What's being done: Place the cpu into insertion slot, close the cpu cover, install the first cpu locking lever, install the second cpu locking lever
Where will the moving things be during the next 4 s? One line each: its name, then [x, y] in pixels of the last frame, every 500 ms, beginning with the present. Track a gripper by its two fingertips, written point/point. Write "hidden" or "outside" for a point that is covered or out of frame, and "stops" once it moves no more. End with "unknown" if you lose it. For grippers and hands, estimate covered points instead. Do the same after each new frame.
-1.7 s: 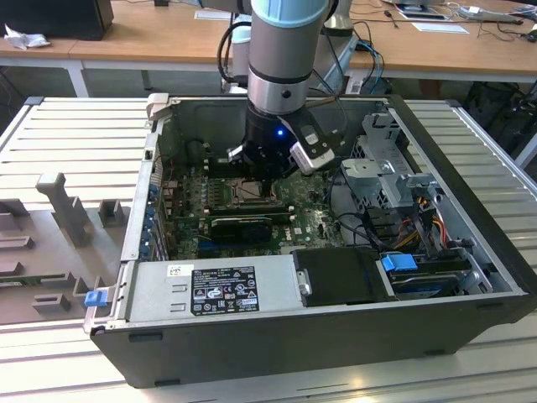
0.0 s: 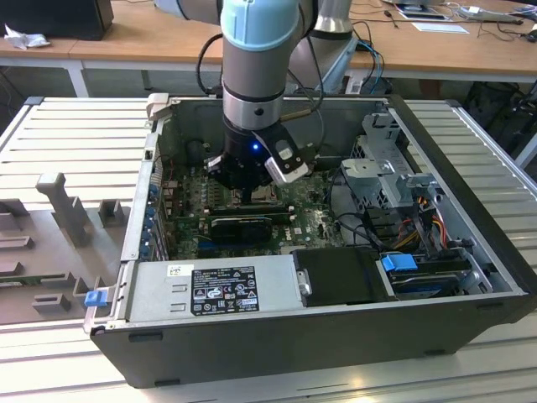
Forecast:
gripper: [246, 200]/[246, 200] [238, 204]/[238, 204] [234, 205]/[234, 205] [234, 206]/[233, 206] [233, 205]/[233, 205] [232, 205]/[232, 205] [231, 205]/[230, 205] [231, 200]/[230, 200] [231, 197]/[230, 197]

